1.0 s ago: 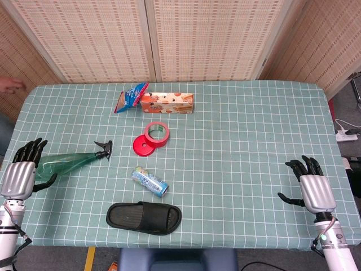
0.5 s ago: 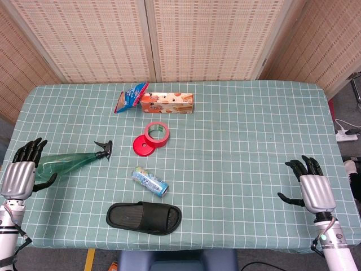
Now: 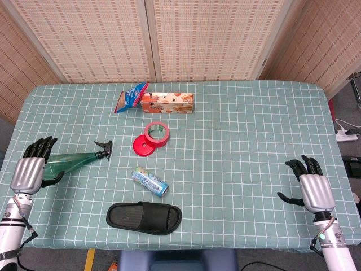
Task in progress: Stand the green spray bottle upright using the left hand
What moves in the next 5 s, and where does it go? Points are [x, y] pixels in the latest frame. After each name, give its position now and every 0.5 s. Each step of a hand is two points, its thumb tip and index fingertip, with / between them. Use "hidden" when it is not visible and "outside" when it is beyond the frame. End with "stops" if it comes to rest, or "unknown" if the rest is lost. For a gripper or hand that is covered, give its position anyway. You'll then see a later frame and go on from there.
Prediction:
green spray bottle: [67, 163] [67, 163] [66, 163] [66, 162] [65, 160] [64, 160] [73, 139] [82, 121] [87, 116] [95, 107] [96, 106]
left robot hand: [63, 172]/[56, 139] [69, 167]/[68, 137] [75, 166]/[73, 139] [74, 168]/[72, 147] [77, 167]/[75, 148] [77, 166]/[74, 149] [81, 148]/[76, 131] [87, 128]/[78, 112] [90, 119]/[80, 107] [97, 110]/[83, 99] [98, 109]/[85, 98]

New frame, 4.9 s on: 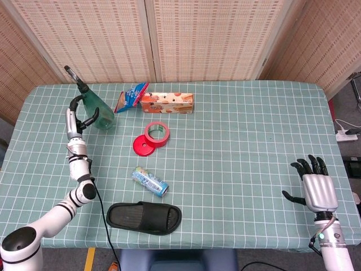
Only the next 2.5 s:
green spray bottle: [95, 105] [100, 111] stops
left robot hand: [98, 108]/[83, 97] [101, 113]/[89, 102] [103, 116]/[88, 104] [109, 119]/[87, 100] [97, 118]/[69, 97] [66, 143]/[51, 117]
right robot hand: [283, 191]/[291, 164] [283, 192]/[292, 164] [283, 191]/[291, 165] [282, 190]/[290, 168] [280, 190]/[289, 169] [278, 192]/[285, 171]

